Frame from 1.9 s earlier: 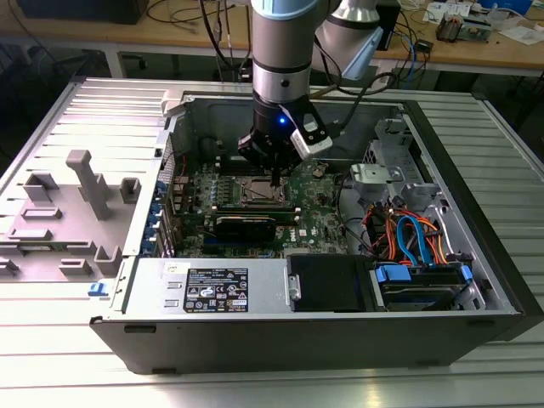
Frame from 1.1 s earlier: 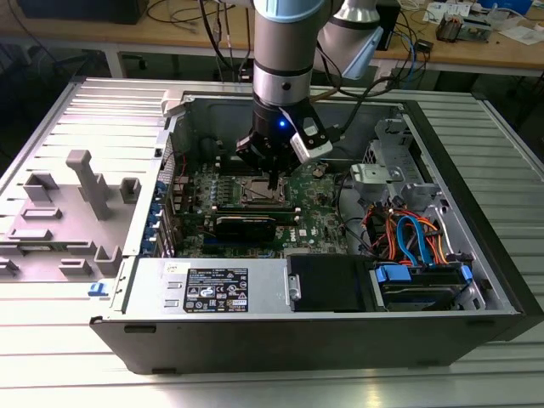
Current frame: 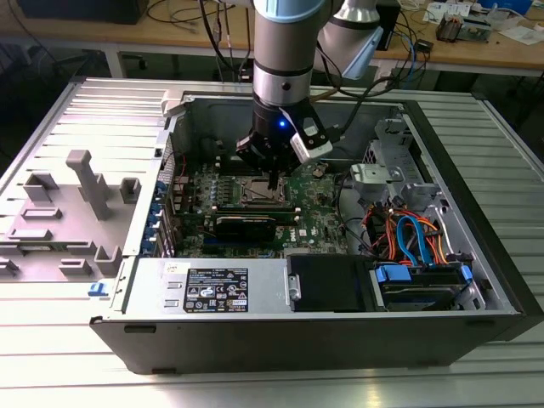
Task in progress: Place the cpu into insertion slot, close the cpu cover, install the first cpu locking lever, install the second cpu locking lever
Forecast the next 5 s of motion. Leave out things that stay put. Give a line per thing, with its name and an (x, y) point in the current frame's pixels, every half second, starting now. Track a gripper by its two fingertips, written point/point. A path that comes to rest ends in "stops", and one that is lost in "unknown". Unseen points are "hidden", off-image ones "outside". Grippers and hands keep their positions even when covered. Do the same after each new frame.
gripper: (273, 184)/(273, 184) (270, 186)/(270, 186) (266, 191)/(266, 191) (262, 192)/(262, 192) (258, 190)/(258, 190) (255, 191)/(255, 191) (253, 192)/(253, 192) stops

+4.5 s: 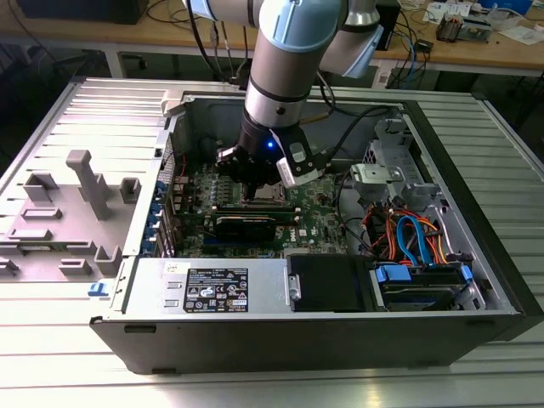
gripper: (250, 194)/(250, 194) (250, 194)/(250, 194) (250, 195)/(250, 195) (250, 196)/(250, 196) (248, 198)/(248, 198) (246, 198)/(245, 198) (244, 200)/(244, 200) stops

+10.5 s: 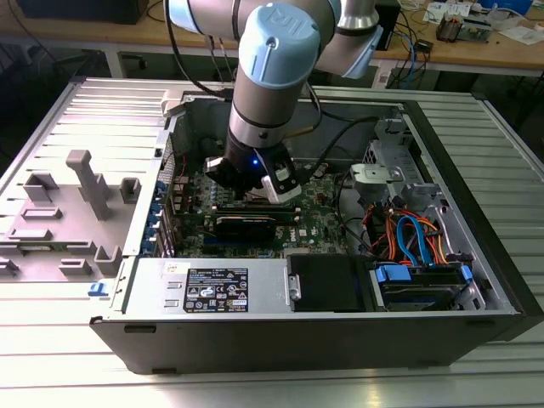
gripper: (240, 196)/(239, 196) (240, 190)/(239, 190) (240, 184)/(239, 184) (240, 179)/(239, 179) (247, 178)/(247, 178) (248, 177)/(248, 177) (252, 177)/(252, 177) (254, 181)/(254, 181) (254, 184)/(253, 184) (254, 189)/(253, 189) (253, 193)/(253, 193)

